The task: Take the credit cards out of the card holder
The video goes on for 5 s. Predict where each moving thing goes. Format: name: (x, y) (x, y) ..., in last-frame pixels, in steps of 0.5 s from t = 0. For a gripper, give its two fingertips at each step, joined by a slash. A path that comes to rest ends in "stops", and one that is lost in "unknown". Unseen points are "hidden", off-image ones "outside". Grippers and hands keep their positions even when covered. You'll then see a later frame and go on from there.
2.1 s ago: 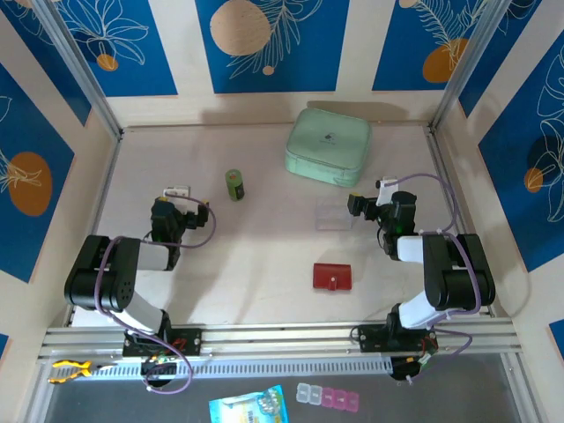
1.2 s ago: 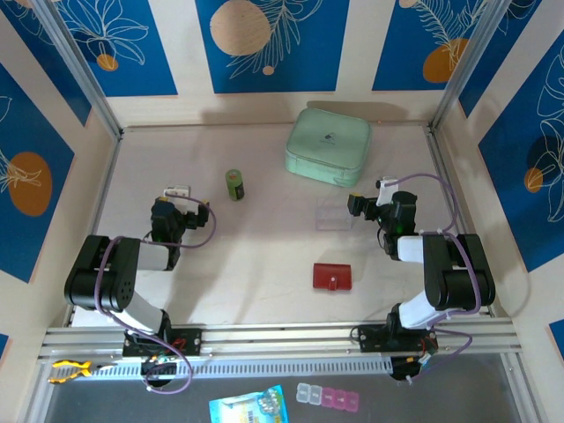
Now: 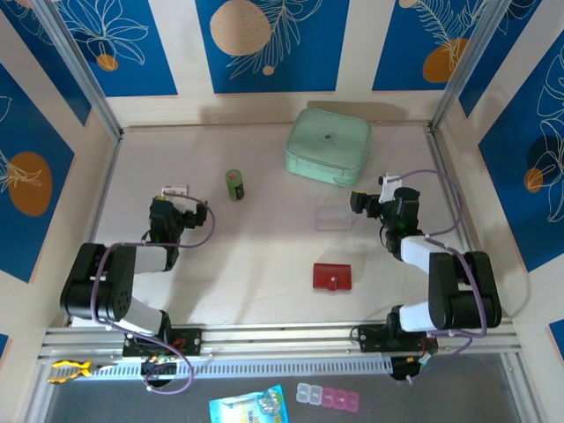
clear plastic tray: (334, 213) (334, 213) (334, 213) (334, 213) (334, 213) (327, 211) (299, 210) (293, 212) stops
robot's left gripper: (168, 198)/(199, 200) (166, 190)/(198, 191) (171, 191)/(202, 192) (174, 209)/(204, 207) (172, 211)/(202, 211) stops
robot's right gripper: (357, 192)/(386, 191) (352, 196)/(381, 197) (355, 207)/(372, 210) (352, 211)/(362, 213) (348, 212)/(356, 213) (343, 211)/(346, 211) (316, 209)/(319, 209) (310, 211)/(312, 211) stops

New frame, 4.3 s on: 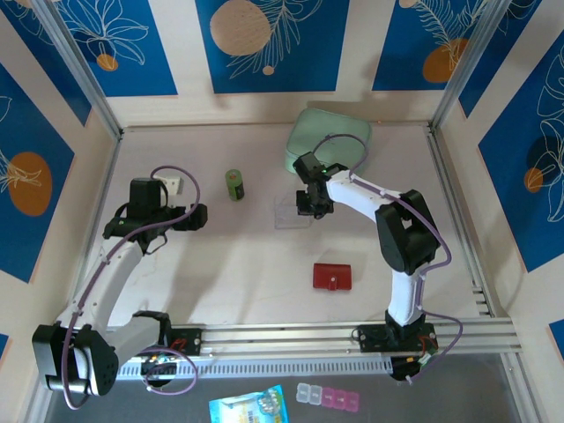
robot's right gripper: (309, 212)/(311, 212) (306, 212)/(310, 211) (307, 211)/(310, 211) (306, 206)/(308, 206) (307, 206)/(310, 206) (307, 207)/(316, 207) (301, 238)/(322, 238) (294, 265)/(317, 263) (296, 281)/(320, 279) (317, 272)/(348, 286) (329, 275)/(353, 299)

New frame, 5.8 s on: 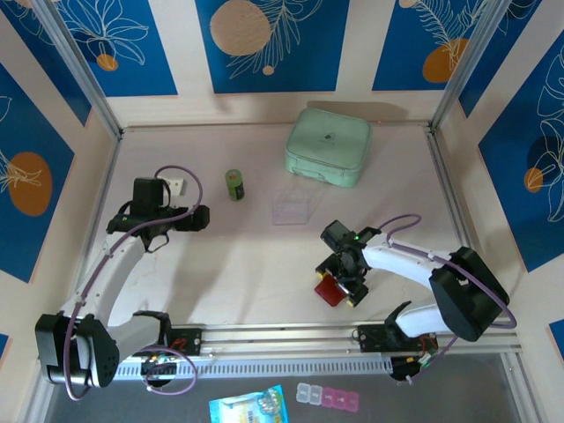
red card holder: (336, 286) (331, 281) (325, 277) (325, 276) (321, 273) (309, 267) (297, 264) (284, 261) stops
robot's left gripper: (174, 213)/(205, 214) (174, 213)/(205, 214) (186, 218)/(213, 213) (190, 224)/(216, 218) (192, 224)/(217, 218) (206, 240)/(230, 233) (221, 258)/(244, 251) (233, 257)/(248, 251) (259, 257)/(259, 257) (268, 256)/(268, 255) (271, 255)/(271, 255)
robot's right gripper: (326, 278)/(349, 299) (324, 272)/(345, 289) (312, 267)/(338, 281) (315, 265)/(341, 280) (317, 269)/(339, 281) (292, 256)/(315, 263) (271, 258)/(294, 258) (271, 253)/(297, 252) (288, 253)/(300, 253) (286, 257)/(295, 257) (282, 257)/(291, 257)

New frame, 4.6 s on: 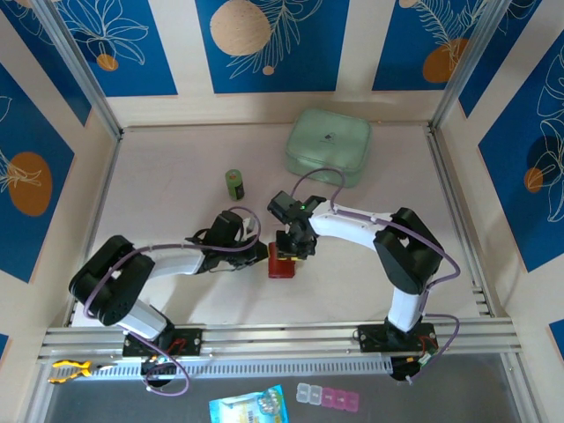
robot's left gripper: (269, 255)/(269, 255) (271, 255)/(271, 255) (270, 257)/(271, 257) (269, 258)/(269, 257) (267, 258)/(268, 258) (266, 258)/(267, 258) (265, 256)/(267, 255) (264, 253)/(266, 252) (250, 242)/(252, 241) (244, 244)/(248, 242) (248, 255)/(251, 253)
robot's right gripper: (284, 257)/(294, 257) (282, 258)/(291, 258) (286, 259)/(289, 258) (289, 256)/(289, 256) (305, 258)/(308, 258) (301, 260)/(307, 261) (296, 259)/(300, 260) (296, 258)/(297, 258) (295, 250)/(296, 250) (281, 244)/(282, 244) (298, 250)/(300, 250)

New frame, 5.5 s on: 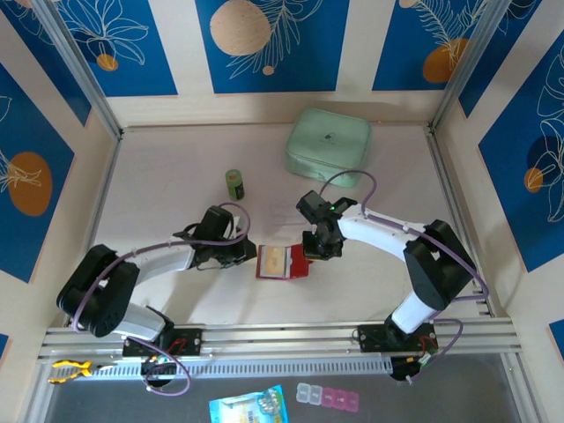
robot's left gripper: (256, 256)/(257, 255) (256, 263)/(256, 262) (254, 266)/(255, 265) (253, 266)/(253, 266) (253, 263)/(254, 263) (255, 265)/(255, 265) (255, 266)/(255, 265) (254, 267)/(254, 266) (254, 267)/(254, 267) (251, 267)/(252, 267) (253, 260)/(254, 260)
robot's right gripper: (314, 257)/(316, 257) (312, 259)/(313, 259) (312, 259)/(317, 259) (320, 256)/(328, 255) (299, 246)/(313, 245) (290, 257)/(317, 254) (293, 261)/(321, 258) (293, 263)/(321, 260) (293, 263)/(321, 260) (293, 262)/(321, 260) (291, 258)/(318, 255)

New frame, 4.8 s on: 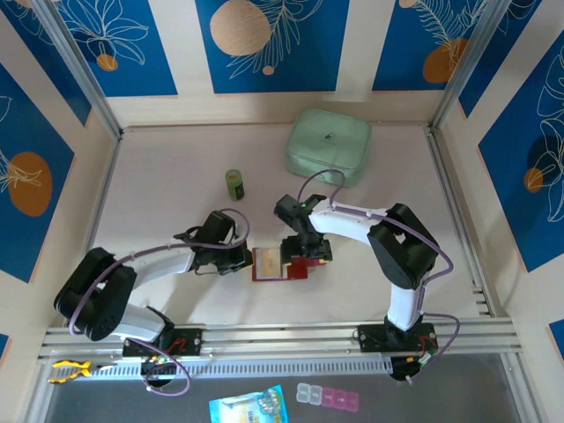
robot's left gripper: (252, 264)/(252, 263) (256, 257)/(257, 257) (262, 261)/(263, 260) stops
robot's right gripper: (293, 262)/(321, 260) (284, 252)/(310, 252) (277, 257)/(289, 259) (273, 256)/(282, 258) (274, 259)/(281, 261) (275, 261)/(282, 262) (279, 262)/(286, 263) (279, 259)/(286, 260) (276, 260)/(282, 262) stops

